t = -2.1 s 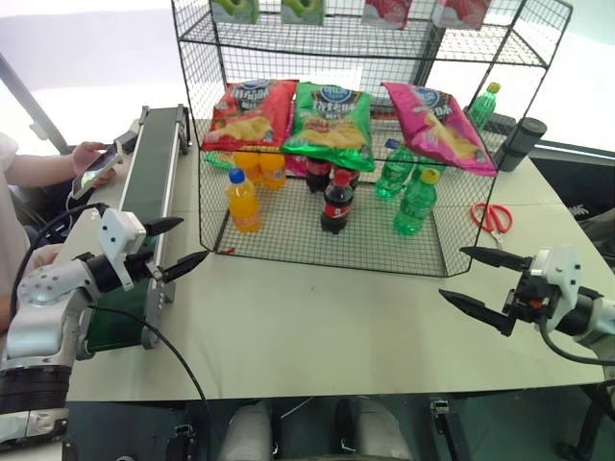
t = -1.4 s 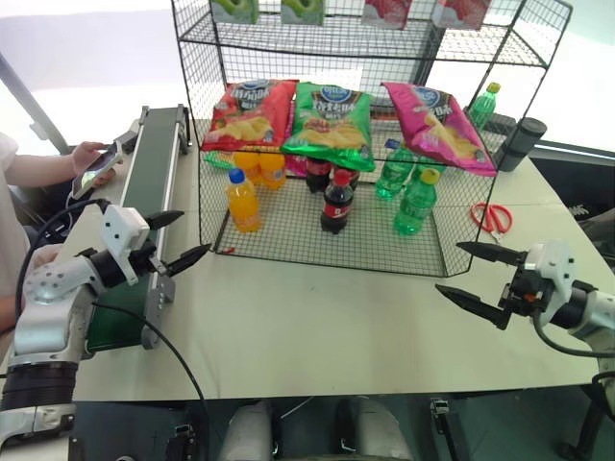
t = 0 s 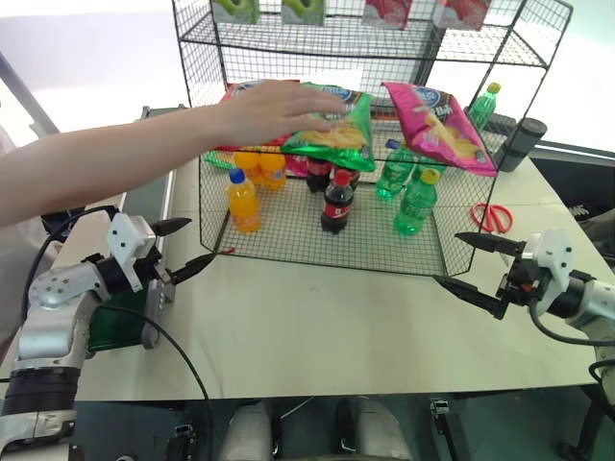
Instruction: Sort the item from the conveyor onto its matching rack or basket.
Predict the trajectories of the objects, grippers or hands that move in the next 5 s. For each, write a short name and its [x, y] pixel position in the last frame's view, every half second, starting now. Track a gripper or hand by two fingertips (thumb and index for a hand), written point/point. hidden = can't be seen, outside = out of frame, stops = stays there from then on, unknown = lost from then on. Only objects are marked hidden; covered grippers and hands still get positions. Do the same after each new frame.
pink chip bag: [440, 127] [445, 129] [349, 108] [221, 73] [161, 100] [160, 129] [154, 143] [150, 166] [146, 192] [137, 223] [132, 246]
left gripper: [192, 220]/[216, 254] [195, 219]/[219, 253] [199, 223]/[224, 256] [201, 229]/[226, 262] [204, 233]/[229, 267] [200, 237]/[225, 271] [184, 240]/[210, 274] [137, 245]/[171, 280] [75, 251]/[118, 288] [76, 251]/[116, 287] [91, 260]/[118, 280]
right gripper: [454, 234]/[431, 276] [455, 229]/[431, 267] [441, 230]/[420, 270] [421, 240]/[407, 284] [397, 245]/[392, 293] [391, 235]/[384, 281] [388, 230]/[378, 274] [378, 234]/[369, 277] [366, 239]/[361, 282] [360, 242]/[355, 285] [359, 241]/[354, 285]
hand on the right: [332, 126]/[346, 104] [408, 109]/[430, 92] [318, 97]/[331, 86] [206, 73]/[215, 65] [172, 112]/[177, 101] [179, 129]/[184, 117] [108, 188]/[111, 189] [60, 239]/[60, 250] [55, 251]/[51, 264] stops

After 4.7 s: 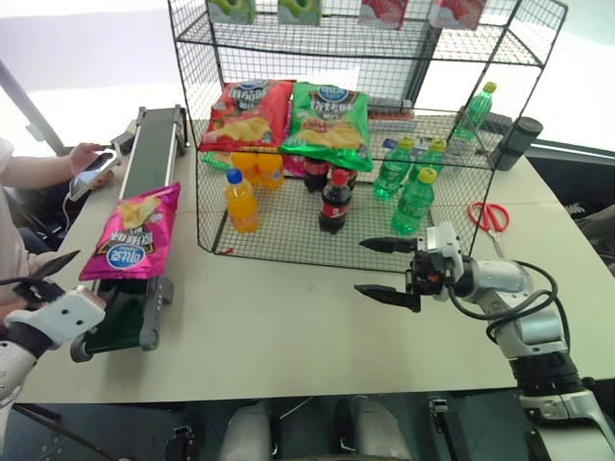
pink chip bag: [135, 236] [131, 253] [163, 256] [218, 251] [281, 251] [309, 260] [418, 170] [447, 131] [436, 126] [432, 120] [425, 122]
left gripper: [81, 250]/[119, 286] [99, 267]/[118, 275] [142, 271]/[152, 271] [201, 266]/[210, 273] [258, 265]/[267, 271] [274, 268]/[283, 274] [266, 228]/[281, 249] [276, 198]/[300, 230] [291, 190]/[320, 224] [293, 195]/[323, 229] [292, 202]/[322, 235]
right gripper: [358, 243]/[354, 286] [359, 240]/[354, 284] [360, 249]/[358, 291] [360, 265]/[365, 305] [354, 276]/[357, 311] [343, 281]/[343, 294] [430, 209]/[425, 216] [473, 145]/[466, 153] [475, 120]/[463, 134] [485, 105]/[455, 143] [484, 102]/[440, 156]

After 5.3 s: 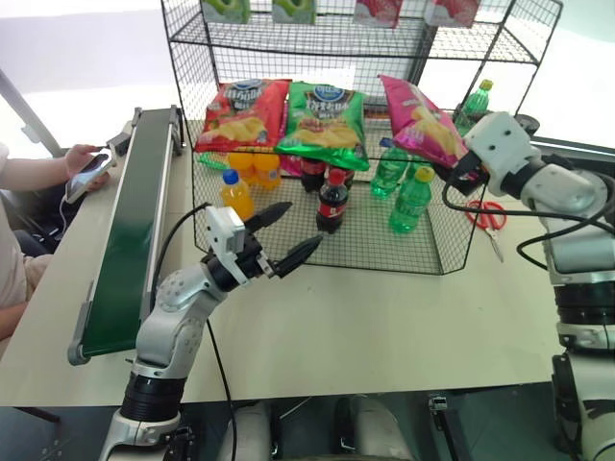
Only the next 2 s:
left gripper: [293, 203]/[323, 235] [296, 204]/[326, 238] [300, 206]/[330, 242] [292, 212]/[321, 247] [260, 214]/[287, 249]
right gripper: [467, 114]/[430, 163] [450, 123]/[425, 157] [434, 131]/[427, 151] [435, 126]/[416, 162] [455, 130]/[419, 173]

